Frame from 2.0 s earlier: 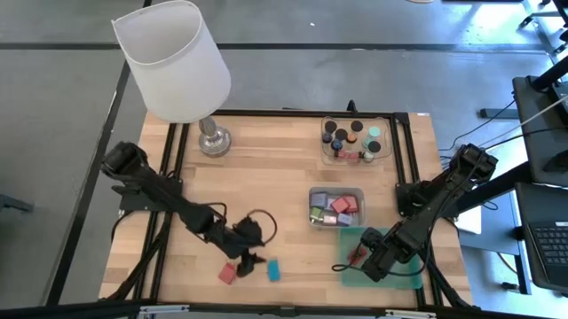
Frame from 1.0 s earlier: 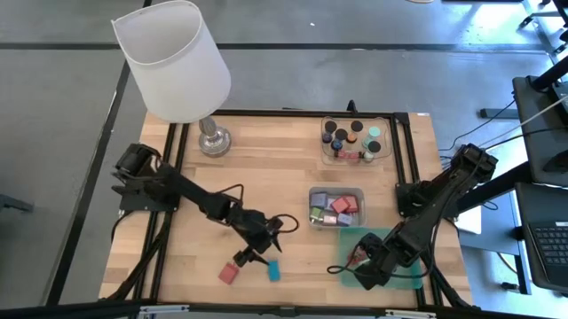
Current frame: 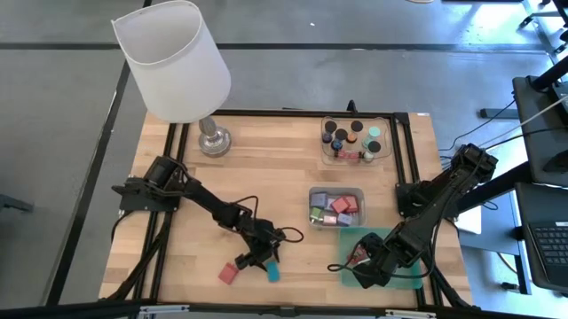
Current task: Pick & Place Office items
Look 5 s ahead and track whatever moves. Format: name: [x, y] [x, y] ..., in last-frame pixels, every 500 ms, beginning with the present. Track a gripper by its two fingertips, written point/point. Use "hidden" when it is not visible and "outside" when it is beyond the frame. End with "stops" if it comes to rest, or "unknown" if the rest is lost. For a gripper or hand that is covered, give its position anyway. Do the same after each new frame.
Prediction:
blue eraser: [272, 270] [283, 258] [300, 213] [296, 201] [292, 189] [292, 182] [306, 198] [319, 215] hidden hidden hidden
robot's left gripper: [279, 261]/[268, 269] [284, 252]/[278, 260] [296, 208]/[296, 218] [283, 177]/[287, 188] [283, 173]/[287, 184] [283, 174]/[287, 185] [284, 180]/[289, 195] [285, 197]/[288, 212] [283, 201]/[287, 215] [283, 203]/[287, 217] [284, 208]/[287, 222]
robot's right gripper: [367, 281]/[384, 270] [367, 281]/[385, 271] [326, 256]/[339, 243] [301, 206]/[314, 192] [285, 189]/[298, 178] [289, 184]/[291, 182] [288, 188]/[290, 186] [310, 218]/[312, 214] [357, 259]/[359, 256] [376, 270]/[378, 266] [374, 270]/[376, 265]

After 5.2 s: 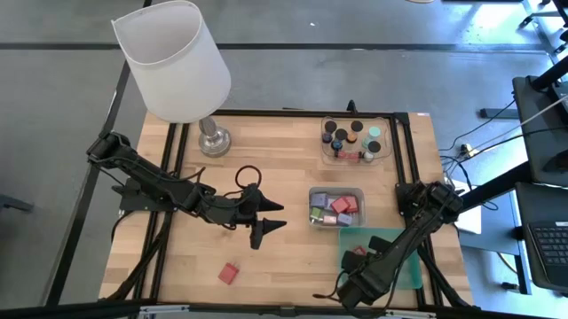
red plug adapter: [228, 273] [228, 273] [228, 273] [228, 273] hidden [230, 271] [240, 260] [253, 246] [268, 228] [279, 215] [279, 220]
robot's left gripper: [284, 208]/[287, 222] [270, 236]/[271, 249] [219, 253]/[227, 263] [216, 264]/[226, 271] [219, 269]/[231, 278] [223, 271]/[234, 280] [231, 270]/[236, 274] [261, 239]/[264, 244] [278, 220]/[280, 228] [283, 215]/[285, 224] [282, 221]/[283, 229]
robot's right gripper: [373, 270]/[375, 265] [371, 274]/[376, 261] [371, 263]/[378, 242] [353, 223]/[360, 202] [349, 212]/[354, 190] [344, 211]/[349, 189] [342, 210]/[347, 189] [304, 231]/[304, 207] [275, 235]/[272, 208] [274, 232]/[272, 212] [274, 233]/[272, 219]

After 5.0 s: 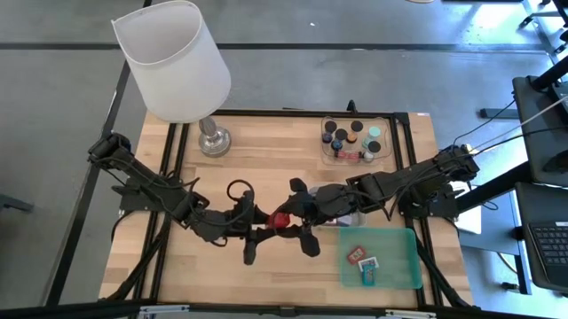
red plug adapter: [279, 220] [277, 221] [276, 219] [282, 216] [318, 206] hidden hidden [353, 217] stops
robot's left gripper: [282, 221]/[283, 229] [281, 221]/[282, 230] [281, 221]/[282, 229] [283, 217]/[285, 232] [279, 216]/[282, 233] [278, 216]/[281, 233] [277, 215]/[281, 232] [277, 214]/[281, 230] [277, 214]/[281, 231] [277, 230]/[278, 247] [280, 225]/[281, 242]
robot's right gripper: [274, 233]/[272, 219] [273, 233]/[272, 220] [271, 227]/[271, 218] [270, 222]/[270, 214] [309, 212]/[310, 204] [338, 209]/[341, 202] [349, 210]/[353, 204] [342, 212]/[349, 203] [331, 202]/[338, 187] [339, 183]/[343, 165] [357, 176]/[360, 155]

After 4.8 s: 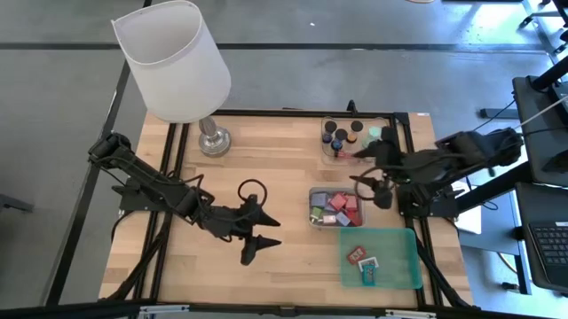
robot's left gripper: [280, 226]/[281, 243] [280, 226]/[281, 242] [280, 226]/[281, 242] [280, 226]/[281, 242] [283, 220]/[284, 236] [254, 195]/[252, 213] [198, 166]/[192, 180] [191, 160]/[186, 172] [204, 184]/[195, 196] [215, 176]/[214, 189] [213, 170]/[217, 180]
robot's right gripper: [349, 176]/[352, 156] [362, 178]/[366, 160] [357, 190]/[359, 175] [352, 195]/[353, 183] [350, 199]/[350, 188] [349, 200]/[350, 190] [349, 195]/[352, 188] [349, 202]/[351, 196] [349, 195]/[352, 188] stops

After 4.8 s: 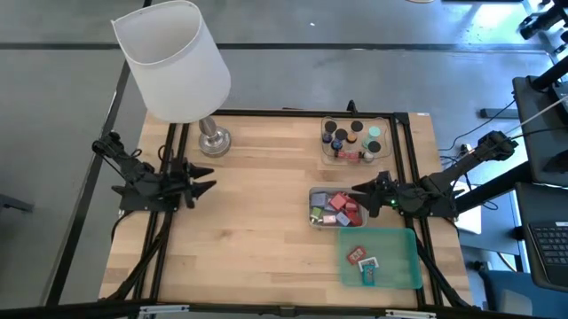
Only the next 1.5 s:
robot's right gripper: [349, 195]/[352, 188] [351, 183]/[357, 175] [349, 204]/[351, 194] [351, 217]/[351, 206]

